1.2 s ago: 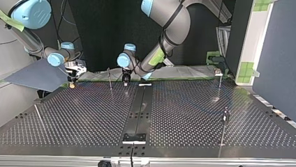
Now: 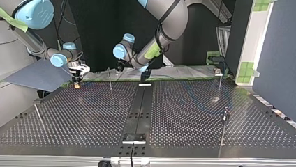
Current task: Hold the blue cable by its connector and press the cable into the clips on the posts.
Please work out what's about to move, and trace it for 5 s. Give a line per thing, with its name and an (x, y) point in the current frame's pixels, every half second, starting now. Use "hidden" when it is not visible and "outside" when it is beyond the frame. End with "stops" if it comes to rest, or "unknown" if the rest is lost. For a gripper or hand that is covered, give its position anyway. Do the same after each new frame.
robot's left gripper: (119, 73) (111, 72) (113, 68) (111, 68) (111, 68) (111, 68) (111, 68) (112, 67) (113, 72) (118, 70) (121, 67)

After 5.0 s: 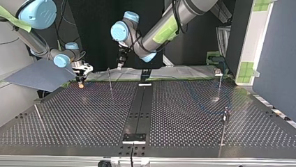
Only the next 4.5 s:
robot's left gripper: (121, 67) (124, 64) (128, 59) (133, 54) (141, 47) (145, 42) stops

